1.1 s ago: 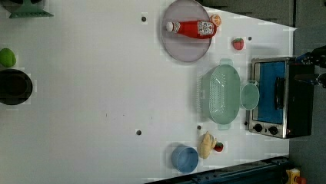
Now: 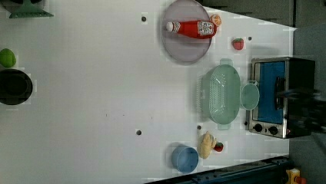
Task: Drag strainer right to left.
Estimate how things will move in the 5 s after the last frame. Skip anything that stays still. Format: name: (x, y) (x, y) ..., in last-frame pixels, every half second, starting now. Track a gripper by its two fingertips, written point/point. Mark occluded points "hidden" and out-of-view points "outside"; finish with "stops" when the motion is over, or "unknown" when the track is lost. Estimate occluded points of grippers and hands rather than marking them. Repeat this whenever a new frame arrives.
green oval strainer: (222, 95) (222, 95) (222, 95) (219, 95) (212, 97) (201, 95) (191, 97) (179, 97) (167, 96) (155, 96) (144, 97)
black robot gripper: (277, 95)/(286, 117) (223, 99)/(230, 121) (210, 90)/(214, 111) (207, 91)/(209, 111) (200, 92)/(201, 112) (188, 88)/(189, 109) (177, 91)/(178, 113) (164, 91)/(166, 114) (150, 90)/(153, 113) (137, 88)/(140, 111) (123, 87)/(126, 111)

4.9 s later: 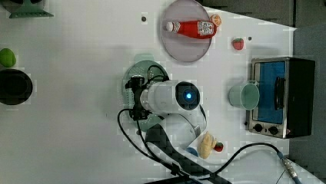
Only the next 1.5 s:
green oval strainer: (146, 96) (136, 98) (132, 100) (132, 100)
black robot gripper: (126, 86)/(129, 110) (114, 88)/(117, 113) (124, 91)/(130, 117) (171, 76)/(183, 105)

